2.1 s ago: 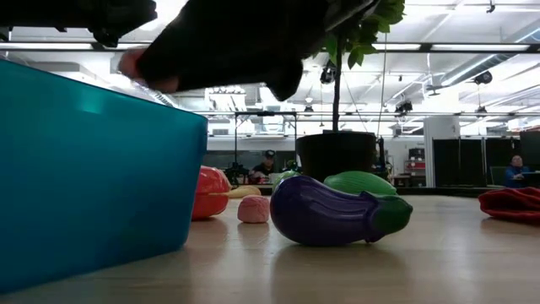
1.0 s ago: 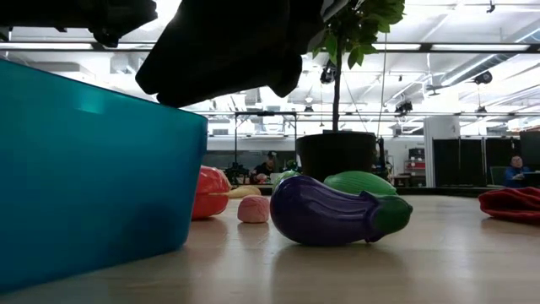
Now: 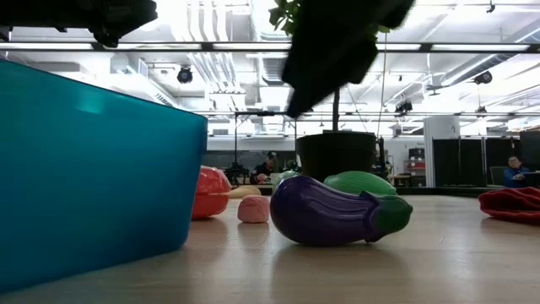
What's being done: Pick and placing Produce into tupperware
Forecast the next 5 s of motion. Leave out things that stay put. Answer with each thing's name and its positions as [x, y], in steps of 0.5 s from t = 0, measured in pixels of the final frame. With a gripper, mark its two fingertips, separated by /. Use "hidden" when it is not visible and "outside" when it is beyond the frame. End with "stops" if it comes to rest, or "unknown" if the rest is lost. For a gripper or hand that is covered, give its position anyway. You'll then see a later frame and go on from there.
purple toy eggplant: [337, 212] [337, 212] [337, 212] [337, 212] [337, 212] [333, 211] [305, 163] [272, 105] [229, 45] [177, 8] [141, 12]
robot's right gripper: [286, 88]/[288, 116] [314, 122]/[313, 144] [318, 200]/[318, 200] [310, 238]/[312, 228] [307, 262]/[309, 246] [305, 258]/[306, 248] [288, 211]/[290, 209] [234, 129]/[239, 140] [190, 60]/[200, 81] [135, 3]/[150, 28] [93, 30]/[115, 49]

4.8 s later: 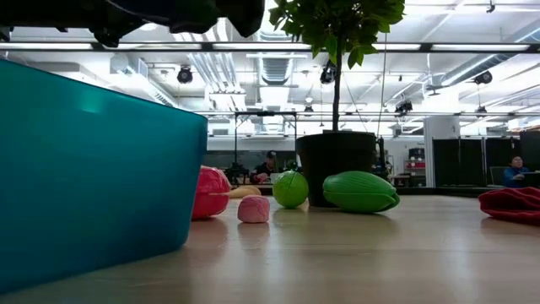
purple toy eggplant: [156, 0] [118, 30] [91, 61] hidden hidden hidden hidden hidden hidden hidden hidden
toy corn in green husk: [360, 192] [360, 192] [360, 192] [360, 192] [360, 192] [360, 192] [360, 192] [360, 192] [366, 192] [380, 192] [401, 192]
robot's right gripper: outside/[128, 17] [67, 30]/[94, 51] [38, 70]/[72, 88] [28, 62]/[74, 87] [46, 62]/[81, 80] outside [313, 11]/[309, 20] [323, 104]/[320, 111] [275, 172]/[281, 169] [243, 205]/[255, 197] [241, 218]/[252, 209]

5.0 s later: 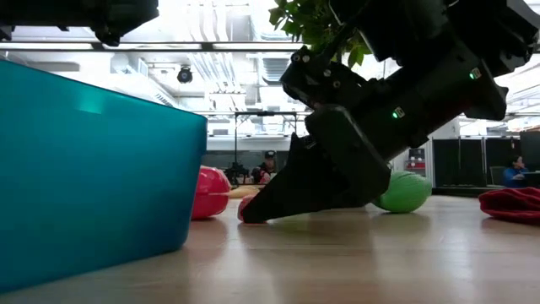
pink toy food piece: [253, 209] [253, 209] [242, 163] [222, 117] [174, 28] [132, 58] hidden hidden hidden hidden hidden
robot's right gripper: [241, 218]/[252, 209] [245, 216]/[250, 212] [243, 181]/[246, 178] [219, 124]/[221, 123] [171, 33]/[173, 42] [126, 58]/[132, 68] [125, 74]/[133, 83] [138, 93]/[146, 101] [154, 24]/[162, 59] [353, 96]/[323, 114] [429, 123]/[392, 122]

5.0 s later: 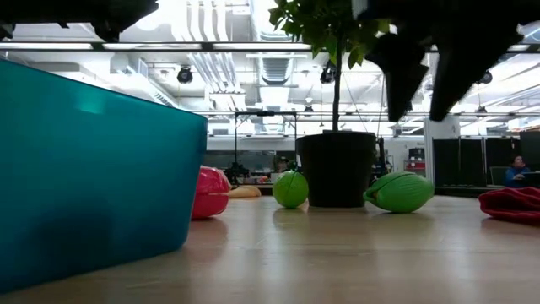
toy corn in green husk: [400, 192] [400, 192] [400, 192] [399, 192] [399, 192] [395, 191] [392, 177] [349, 117] [295, 46] [221, 11] [116, 27]
robot's left gripper: [159, 4]/outside [165, 10]/[164, 3] [171, 10]/[171, 3] [171, 11]/[172, 5] [172, 12]/[172, 6] [172, 12]/[172, 6] [172, 12]/[172, 6] [172, 12]/[172, 6] [173, 18]/[174, 12] [174, 22]/[174, 17] [173, 22]/[173, 17]
robot's right gripper: [429, 123]/[392, 122] [424, 144]/[388, 138] [412, 174]/[381, 161] [409, 206]/[378, 188] [411, 215]/[380, 197] [408, 212]/[388, 199] [407, 206]/[389, 195] [388, 136]/[366, 138] [304, 13]/[293, 46] outside/[159, 26] [25, 2]/[89, 49]

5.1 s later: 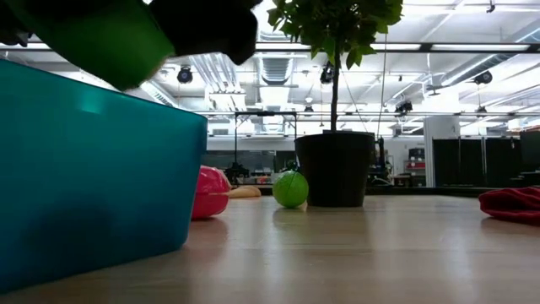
toy corn in green husk: [94, 30] [97, 52] hidden hidden hidden hidden hidden hidden hidden hidden hidden
robot's left gripper: [173, 22]/[173, 16] [173, 22]/[173, 16] [173, 22]/[173, 16] [173, 24]/[173, 19] [173, 24]/[173, 19] [173, 24]/[173, 19] [173, 17]/[174, 11] [191, 36]/[192, 33] [219, 74]/[221, 73] [252, 91]/[259, 93] [264, 111]/[276, 97]
robot's right gripper: [38, 17]/[97, 59] [63, 60]/[113, 90] [66, 69]/[121, 99] outside outside outside/[378, 8] outside outside outside outside outside

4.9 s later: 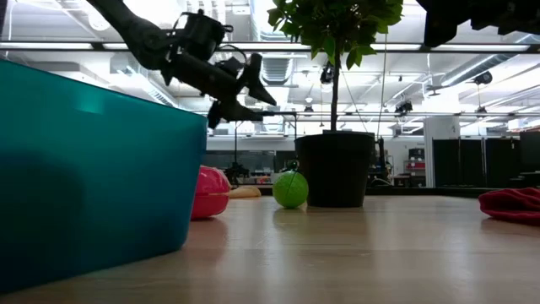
plant in black pot: [335, 103] [335, 103] [335, 103] [335, 103] [335, 103] [337, 103] [342, 103] [346, 103] stops
yellow toy food piece: hidden hidden hidden hidden hidden hidden [299, 193] [299, 193] [297, 193] [281, 174] [256, 143]
robot's left gripper: [259, 108]/[271, 95] [267, 142]/[281, 130] [287, 148]/[301, 136] [285, 168]/[301, 157] [294, 177]/[310, 166] [292, 180]/[308, 170] [292, 182]/[308, 174] [293, 187]/[310, 180] [293, 188]/[308, 182] [297, 188]/[304, 185] [274, 164]/[281, 162]

